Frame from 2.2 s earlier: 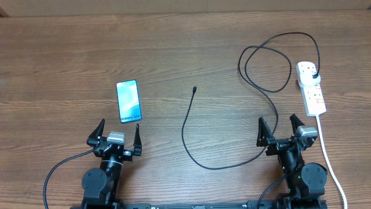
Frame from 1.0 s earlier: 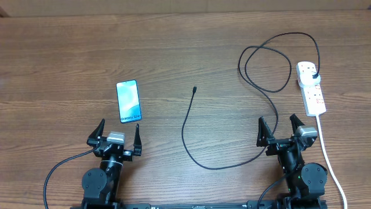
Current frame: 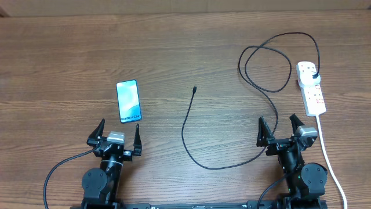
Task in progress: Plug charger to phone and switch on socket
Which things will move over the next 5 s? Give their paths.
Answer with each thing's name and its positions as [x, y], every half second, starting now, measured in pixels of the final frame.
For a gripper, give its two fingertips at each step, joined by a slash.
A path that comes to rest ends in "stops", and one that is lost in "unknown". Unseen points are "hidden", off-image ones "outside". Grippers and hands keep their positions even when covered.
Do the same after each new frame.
robot's left gripper: [105, 121]/[137, 125] [105, 121]/[137, 125] [105, 121]/[137, 125] [105, 121]/[137, 125] [105, 121]/[137, 125] [105, 121]/[137, 125] [105, 121]/[137, 125] [105, 121]/[137, 125] [106, 120]/[138, 125] [101, 104]/[135, 110] [107, 77]/[139, 83]

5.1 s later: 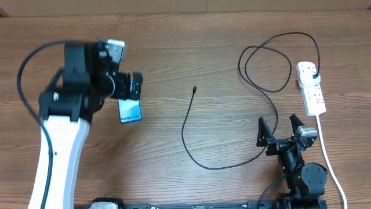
robot's left gripper: [109, 74]/[141, 79] [123, 79]/[151, 79] [117, 82]/[144, 78] [113, 85]/[140, 80] [117, 94]/[142, 88] [120, 99]/[144, 94] [120, 99]/[143, 95] [120, 103]/[141, 100] [118, 105]/[140, 104] [123, 103]/[144, 101] [124, 103]/[143, 101]

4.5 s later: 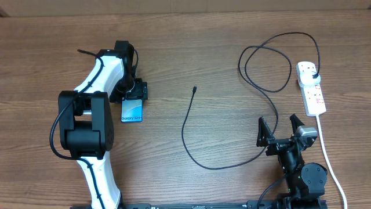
Galaxy phone with blue screen: [132, 101] [132, 101] [133, 104] [136, 96] [141, 96] [148, 97] [155, 98] [158, 99] [160, 100] [167, 100] [171, 99]
robot's left gripper: [123, 103]/[144, 101] [124, 103]/[143, 101] [125, 105]/[143, 103] [127, 97]/[146, 91] [134, 99]/[151, 89] [142, 100]/[158, 89] [149, 101]/[165, 91] [150, 101]/[166, 91] [153, 103]/[168, 91] [161, 104]/[176, 91] [165, 108]/[176, 91]

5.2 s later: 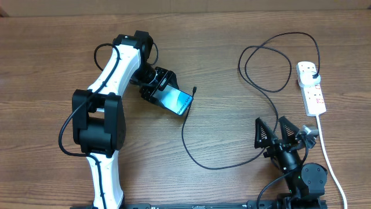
Galaxy phone with blue screen: [172, 98] [163, 96] [156, 95] [154, 95] [161, 93] [170, 88] [178, 83] [179, 82] [180, 81] [180, 82] [181, 85]
robot's left gripper: [166, 106]/[176, 90] [155, 103]/[165, 86] [147, 102]/[158, 87] [146, 101]/[159, 86] [155, 100]/[165, 84] [166, 96]/[175, 78] [175, 91]/[181, 71] stops
robot's right gripper: [259, 119]/[280, 118] [251, 124]/[269, 124] [242, 113]/[261, 115] [235, 113]/[253, 117] [234, 113]/[252, 118] [234, 113]/[252, 118] [236, 109]/[253, 118] [240, 105]/[256, 120] stops

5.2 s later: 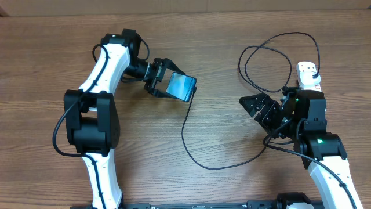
Galaxy phone with blue screen: [181, 87] [177, 97] [177, 98] [182, 102] [184, 101] [187, 101] [196, 98] [216, 86] [229, 67] [228, 55] [229, 53]
robot's left gripper: [177, 96]/[184, 76] [170, 105]/[181, 89] [170, 106]/[181, 89] [180, 109]/[191, 93] [182, 109]/[194, 93] [183, 109]/[194, 92] [183, 109]/[196, 90] [195, 84]/[208, 67] [209, 64]/[217, 47] [214, 46]/[218, 31] [224, 44]/[226, 37]
robot's right gripper: [241, 101]/[256, 116] [224, 96]/[236, 105] [199, 100]/[208, 105] [194, 103]/[201, 106] [195, 105]/[198, 107] [197, 104]/[198, 105] [200, 103]/[200, 103] [222, 91]/[222, 91] [243, 65]/[243, 65] [235, 63]/[235, 63] [236, 61]/[236, 61]

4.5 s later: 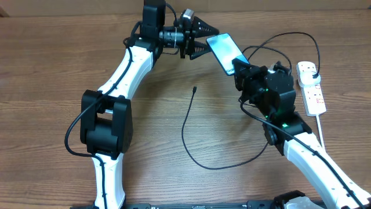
Galaxy phone with blue screen: [228, 55] [229, 53] [230, 52] [231, 51] [228, 52] [224, 52] [202, 58] [176, 67] [165, 59] [157, 56] [150, 54]
robot's left gripper: [214, 46]/[218, 31] [224, 44]/[226, 37] [225, 41]/[226, 40] [224, 41]/[225, 38] [225, 39]/[225, 38] [222, 37]/[222, 36] [184, 46]/[185, 46] [178, 52]/[178, 52] [166, 45]/[166, 45] [147, 41]/[147, 41] [146, 41]/[146, 40]
robot's right gripper: [235, 63]/[235, 63] [236, 61]/[236, 61] [235, 60]/[235, 60] [234, 61]/[234, 61] [232, 61]/[232, 61] [230, 62]/[228, 71] [228, 84]/[232, 95] [226, 103]/[233, 109] [217, 95]/[223, 99] [201, 87]/[207, 90] [190, 97]/[197, 100]

